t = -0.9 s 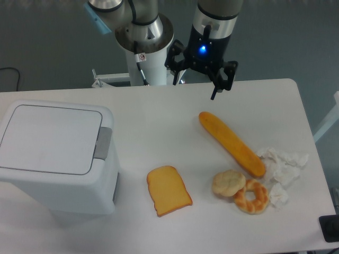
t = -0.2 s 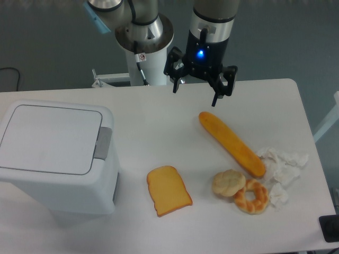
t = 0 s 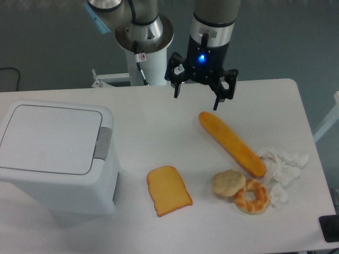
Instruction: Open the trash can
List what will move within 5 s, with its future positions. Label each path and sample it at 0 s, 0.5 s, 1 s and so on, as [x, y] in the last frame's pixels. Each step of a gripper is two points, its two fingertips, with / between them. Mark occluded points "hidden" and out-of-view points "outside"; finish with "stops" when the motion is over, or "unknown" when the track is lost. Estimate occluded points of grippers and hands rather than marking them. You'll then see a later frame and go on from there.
white trash can lid: [51, 139] [51, 139] [51, 139] [51, 139] [51, 139] [51, 139] [51, 139] [51, 139] [38, 132] [22, 122] [6, 112]
gripper: [214, 107]/[178, 96] [202, 123]/[165, 113] [184, 132]/[145, 126] [170, 139]/[131, 134] [159, 143]/[121, 138] [154, 148]/[115, 143] [152, 149]/[114, 145] [149, 150]/[111, 146] stops

